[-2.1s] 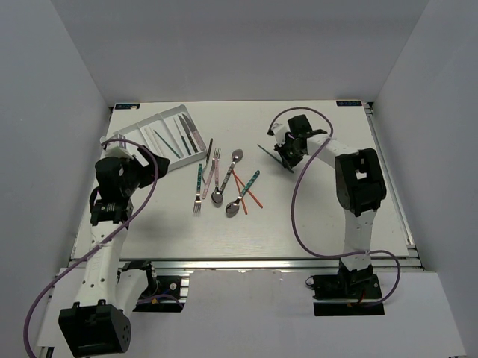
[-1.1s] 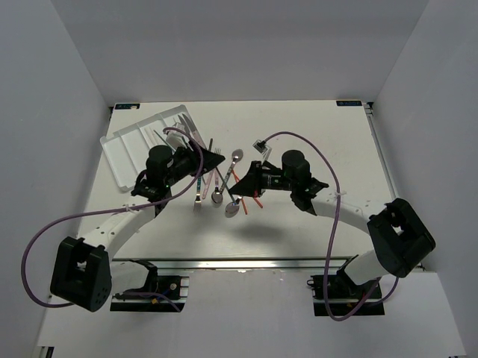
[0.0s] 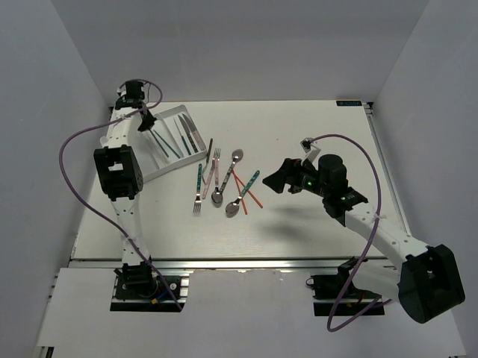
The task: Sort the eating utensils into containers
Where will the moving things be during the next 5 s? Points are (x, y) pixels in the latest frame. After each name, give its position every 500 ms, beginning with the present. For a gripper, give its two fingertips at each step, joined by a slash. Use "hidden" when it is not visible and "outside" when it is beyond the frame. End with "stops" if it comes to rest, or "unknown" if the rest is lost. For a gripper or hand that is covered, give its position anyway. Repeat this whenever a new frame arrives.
green-handled spoon: (243, 194) (243, 194) (243, 194) (243, 194) (243, 194) (243, 195) (243, 196) (238, 196) (231, 194) stops
robot's left gripper: (147, 128)/(148, 128) (132, 120)/(151, 108) (117, 159)/(140, 146) (130, 179)/(152, 167) (131, 178)/(154, 167) (132, 178)/(155, 168) (133, 178)/(155, 168) (165, 171)/(184, 166) (210, 162)/(224, 160) (222, 163)/(235, 162) (228, 159)/(232, 159)
robot's right gripper: (263, 179)/(278, 177) (264, 179)/(281, 177) (250, 181)/(269, 175) (252, 178)/(262, 176) (249, 180)/(263, 183) (251, 177)/(258, 180) (252, 180)/(254, 181) (248, 171)/(250, 172) (231, 170)/(233, 170) (228, 168)/(230, 167) (224, 173)/(226, 172)

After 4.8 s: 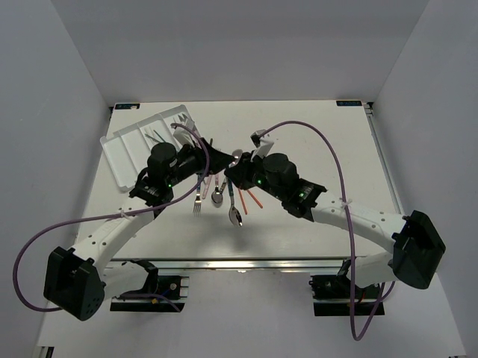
green-handled spoon: (232, 191) (228, 193) (175, 164) (138, 144) (139, 150) (137, 156) stops
dark-handled spoon: (231, 172) (231, 172) (231, 172) (231, 172) (231, 172) (231, 172) (231, 172) (231, 172) (230, 172) (228, 170) (231, 160)
robot's left gripper: (226, 158)/(234, 157) (229, 158)/(229, 158) (161, 123)/(161, 123) (117, 116)/(117, 116) (122, 131)/(128, 128) (111, 136)/(131, 122) (117, 181)/(139, 167) (125, 178)/(146, 165) (127, 175)/(149, 163) (129, 174)/(150, 163) (163, 164)/(182, 159)
robot's right gripper: (226, 171)/(228, 170) (222, 171)/(224, 170) (253, 156)/(274, 155) (263, 169)/(283, 167) (259, 173)/(279, 171) (246, 157)/(267, 158) (237, 160)/(257, 164) (232, 164)/(245, 167) (233, 161)/(238, 162) (233, 160)/(234, 160) (235, 148)/(236, 149)

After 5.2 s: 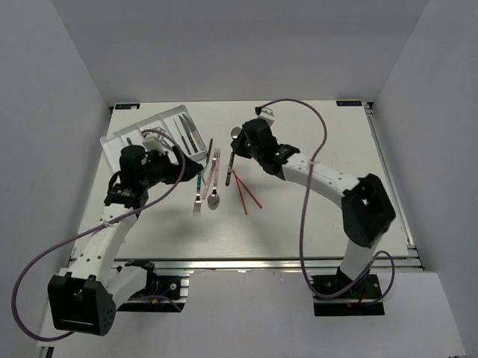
dark-handled spoon: (232, 157) (233, 163) (231, 158) (159, 137) (136, 142) (139, 150) (144, 152) stops
robot's left gripper: (185, 168)/(202, 166) (234, 179)/(246, 182) (241, 177)/(241, 177) (155, 138)/(155, 138) (142, 153)/(142, 153) (143, 159)/(144, 159) (136, 161)/(148, 154) (113, 172)/(135, 157) (117, 184)/(139, 170) (120, 182)/(142, 168) (121, 182)/(143, 168)
robot's right gripper: (233, 144)/(235, 145) (232, 152)/(234, 153) (228, 147)/(241, 149) (269, 143)/(287, 149) (274, 153)/(293, 157) (273, 155)/(291, 159) (270, 159)/(287, 163) (226, 169)/(248, 168) (217, 173)/(230, 172) (211, 173)/(222, 173) (216, 177)/(221, 177)

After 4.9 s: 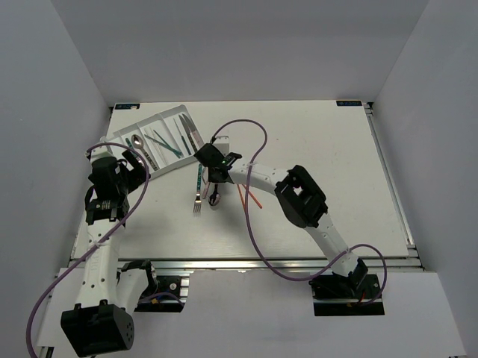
pink-handled spoon: (216, 183) (220, 185) (216, 193) (205, 189) (191, 179) (142, 147) (137, 148) (140, 151) stops
robot's left gripper: (121, 182)/(143, 168) (128, 179)/(149, 166) (186, 171)/(201, 163) (195, 170)/(202, 165) (182, 152)/(184, 151) (119, 126)/(120, 125) (122, 131)/(124, 130) (112, 132)/(130, 121) (100, 156)/(122, 140) (123, 181)/(145, 168) (129, 180)/(151, 168)
robot's right gripper: (215, 177)/(221, 177) (221, 178)/(221, 178) (217, 179)/(219, 179) (198, 189)/(199, 189) (199, 182)/(220, 175) (244, 174)/(265, 171) (246, 178)/(266, 174) (245, 178)/(265, 173) (249, 184)/(257, 181) (252, 195)/(259, 191) (255, 191)/(255, 191)

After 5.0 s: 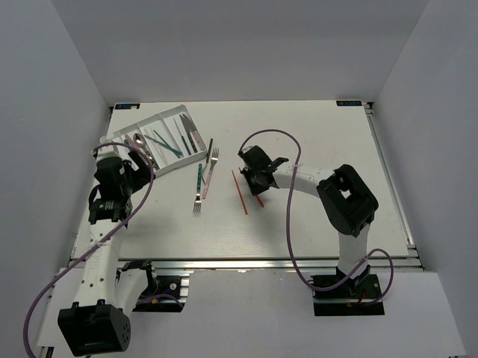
orange chopstick: (251, 187) (240, 177) (225, 180) (182, 155) (159, 137) (160, 140) (161, 143) (163, 147) stops
orange chopstick: (240, 192) (240, 192) (240, 192) (240, 192) (240, 192) (240, 194) (240, 195) (240, 196) (222, 189) (205, 179) (172, 152)
robot's left gripper: (127, 180)/(149, 168) (198, 179)/(211, 173) (221, 167)/(224, 165) (190, 140)/(190, 140) (151, 124)/(151, 124) (144, 141)/(158, 133) (120, 133)/(142, 118) (158, 169)/(176, 157) (204, 172)/(215, 166) (212, 165)/(212, 165) (152, 125)/(152, 125)
robot's right gripper: (255, 191)/(255, 191) (248, 183)/(248, 183) (224, 187)/(224, 187) (231, 176)/(247, 174) (244, 183)/(262, 180) (238, 186)/(257, 183) (238, 195)/(243, 193) (241, 197)/(241, 197) (221, 189)/(221, 189) (212, 190)/(220, 188) (237, 185)/(254, 183)

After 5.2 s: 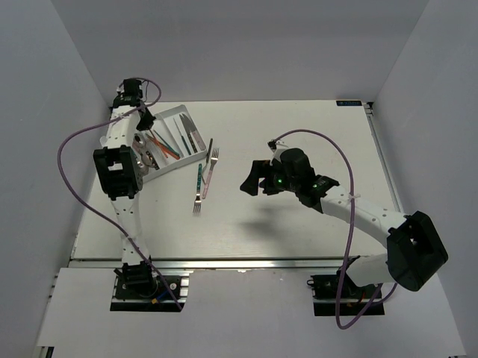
orange chopstick: (156, 139) (155, 151) (155, 151) (155, 151) (155, 151) (155, 151) (155, 151) (155, 151) (155, 151) hidden hidden
pink-handled fork: (211, 173) (211, 173) (211, 173) (210, 173) (209, 173) (214, 175) (215, 173) (146, 164) (120, 164) (121, 167) (122, 169)
robot's left gripper: (148, 128)/(149, 128) (138, 139)/(158, 128) (197, 152)/(208, 151) (210, 171)/(219, 171) (204, 172)/(213, 172) (213, 177)/(215, 177) (219, 183)/(221, 184) (125, 149)/(127, 148) (118, 160)/(120, 159) (105, 156)/(124, 146) (174, 166)/(195, 163)
robot's right gripper: (241, 187)/(259, 184) (245, 187)/(263, 185) (260, 192)/(280, 190) (266, 201)/(286, 198) (266, 204)/(286, 200) (266, 204)/(286, 201) (266, 203)/(286, 199) (268, 204)/(288, 200) (265, 209)/(282, 203) stops

